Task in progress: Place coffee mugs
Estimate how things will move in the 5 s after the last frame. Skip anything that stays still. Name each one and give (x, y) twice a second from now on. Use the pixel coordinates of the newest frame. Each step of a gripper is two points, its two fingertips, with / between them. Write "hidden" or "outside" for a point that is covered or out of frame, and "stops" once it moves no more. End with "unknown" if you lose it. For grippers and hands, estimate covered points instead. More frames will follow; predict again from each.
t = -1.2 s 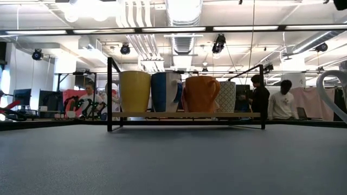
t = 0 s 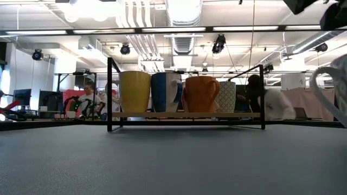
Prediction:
grey and white diamond-patterned mug: (346, 92) (306, 86) (265, 80) (239, 80) (237, 86) (235, 93) (234, 94) (229, 94) stops
robot's right gripper: outside (300, 40)/(300, 40) (261, 52)/(261, 52) (254, 64)/(254, 64) (249, 73)/(249, 73) (243, 77)/(243, 77) (241, 83)/(238, 82) (236, 83)/(234, 82) (238, 75)/(236, 74) (232, 7)/(229, 9) (252, 8)/(248, 10)

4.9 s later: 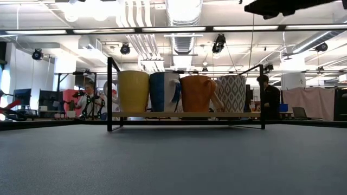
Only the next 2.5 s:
robot's left gripper: outside outside (78, 5)/(78, 5) (81, 18)/(81, 18) (82, 33)/(82, 33) (82, 33)/(82, 33)
robot's right gripper: (250, 7)/(246, 9) (263, 8)/(258, 10) outside/(276, 0) (281, 12)/(278, 13) (275, 48)/(273, 49) (275, 48)/(273, 49)

